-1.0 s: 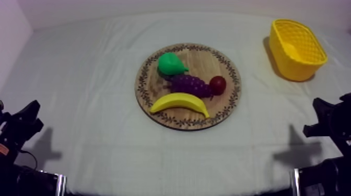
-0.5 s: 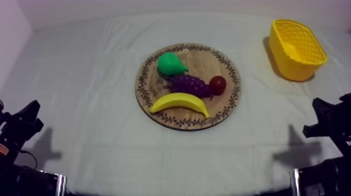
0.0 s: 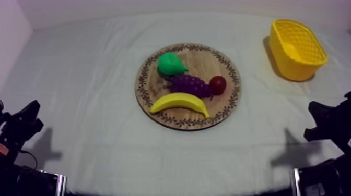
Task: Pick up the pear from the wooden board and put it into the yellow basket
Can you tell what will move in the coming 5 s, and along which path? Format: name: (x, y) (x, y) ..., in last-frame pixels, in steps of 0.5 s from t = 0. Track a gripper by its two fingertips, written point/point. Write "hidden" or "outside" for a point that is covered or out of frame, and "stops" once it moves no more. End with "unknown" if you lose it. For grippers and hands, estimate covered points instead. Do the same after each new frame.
green toy pear: (172, 64) (172, 64) (172, 64) (172, 64) (172, 64) (172, 64) (172, 64) (172, 64) (174, 59) (176, 49) (195, 22)
small red round fruit: (218, 85) (218, 85) (218, 85) (218, 85) (218, 85) (218, 85) (218, 85) (218, 85) (214, 82) (203, 75) (202, 73)
robot's right gripper: (316, 103)/(316, 103) (304, 90)/(304, 90) (281, 41)/(281, 41) (226, 4)/(226, 4) (187, 7)/(188, 3) (186, 31)/(192, 6) (176, 59)/(183, 28) (166, 69)/(173, 41) (167, 75)/(172, 55) (171, 67)/(177, 46) (185, 33)/(194, 7)

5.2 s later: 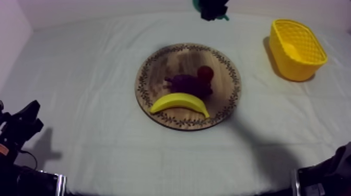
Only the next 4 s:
green toy pear: (208, 7) (241, 15) (274, 23) (300, 31) (296, 35) (292, 40) (290, 44) stops
robot's right gripper: (202, 17)/outside (255, 0)/outside (293, 10)/(311, 6) (291, 34)/(308, 31) (289, 38)/(312, 34) (301, 10)/(326, 9) outside (334, 10)/(344, 12) (333, 72)/(334, 72)

